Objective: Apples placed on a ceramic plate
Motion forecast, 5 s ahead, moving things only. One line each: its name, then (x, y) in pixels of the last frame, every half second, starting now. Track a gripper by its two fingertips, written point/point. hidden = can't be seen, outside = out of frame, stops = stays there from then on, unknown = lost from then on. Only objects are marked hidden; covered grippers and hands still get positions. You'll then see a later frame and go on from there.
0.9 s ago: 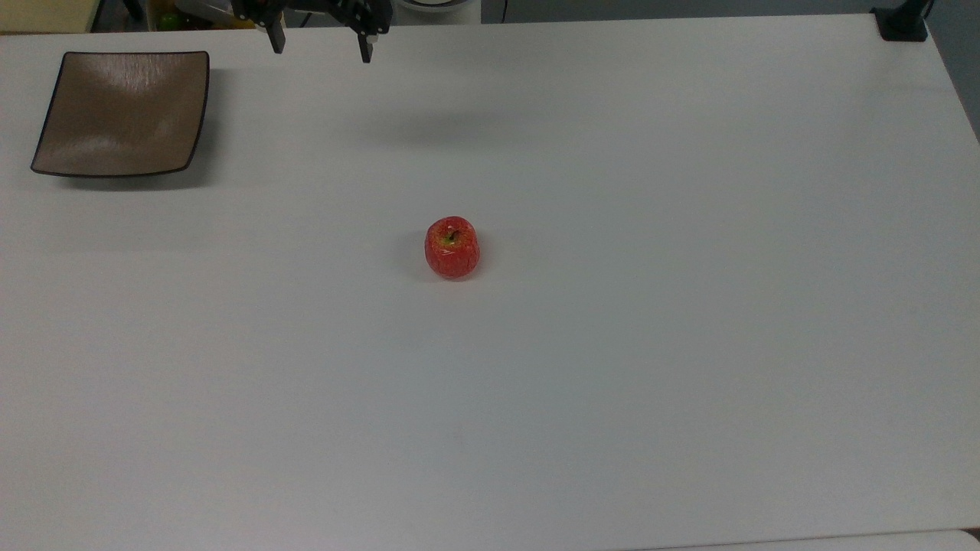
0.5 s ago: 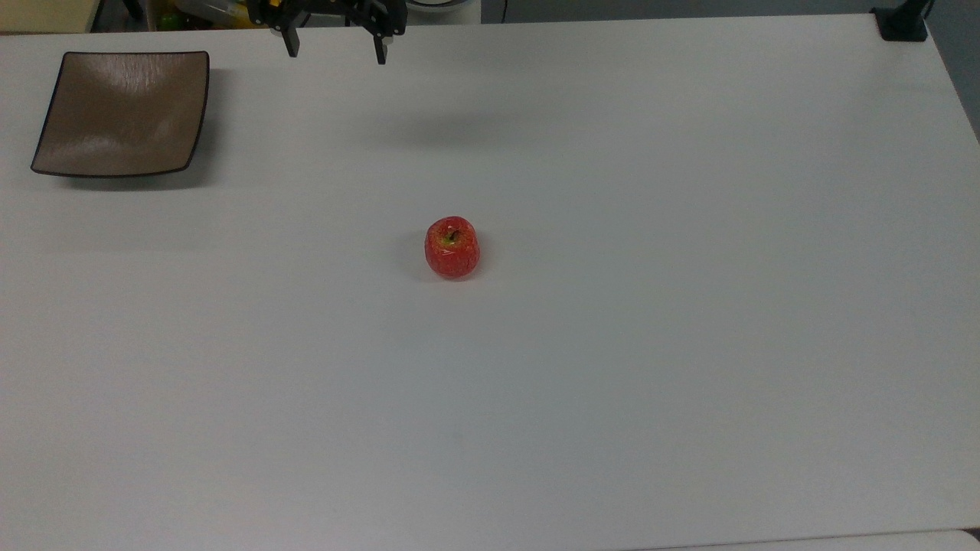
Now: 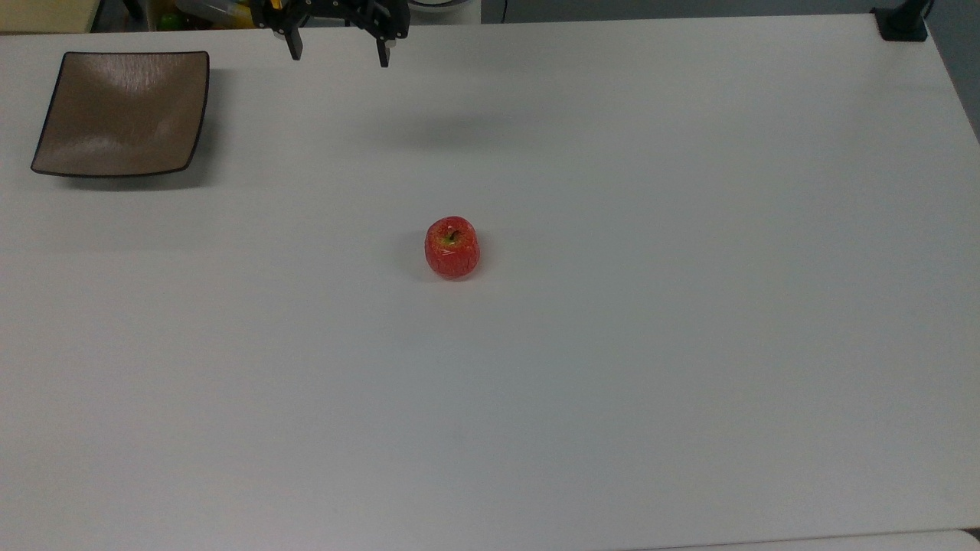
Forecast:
red apple: (452, 248) (452, 248) (452, 248) (452, 248) (452, 248) (452, 248) (452, 248) (432, 245) (336, 204) (234, 152) (143, 100)
gripper: (302, 55)/(381, 61) (332, 122)/(409, 131) (385, 184)/(457, 191) (409, 212)/(478, 219) (416, 228)/(483, 235) (417, 239)/(484, 245) (429, 245)/(475, 250) (412, 242)/(459, 249) (310, 207)/(359, 219) (201, 147)/(252, 158) (106, 92)/(155, 101)

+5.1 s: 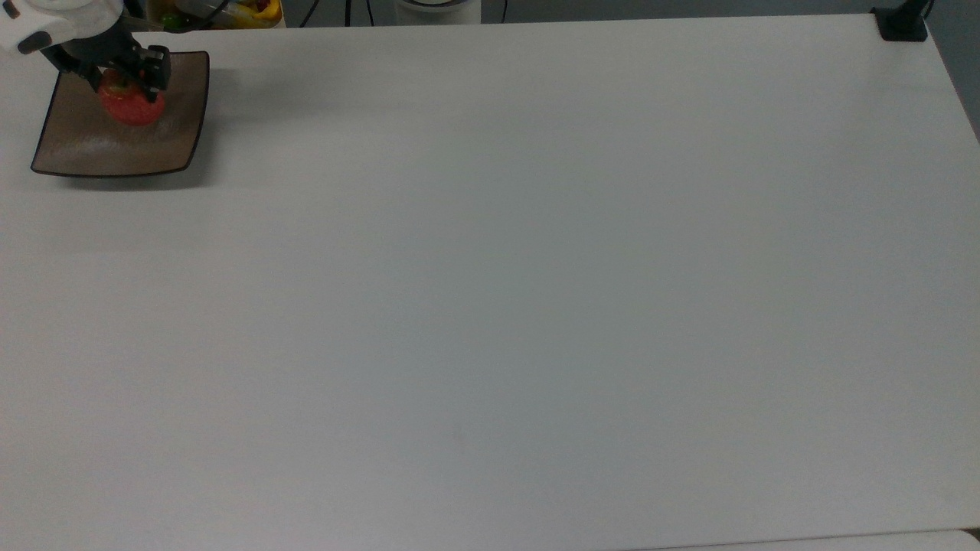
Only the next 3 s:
gripper: (103, 88)/(151, 97) (107, 98)/(153, 105) (99, 99)/(162, 108) (91, 97)/(160, 108) (77, 90)/(152, 106) (190, 72)/(267, 84) (331, 58)/(410, 66)

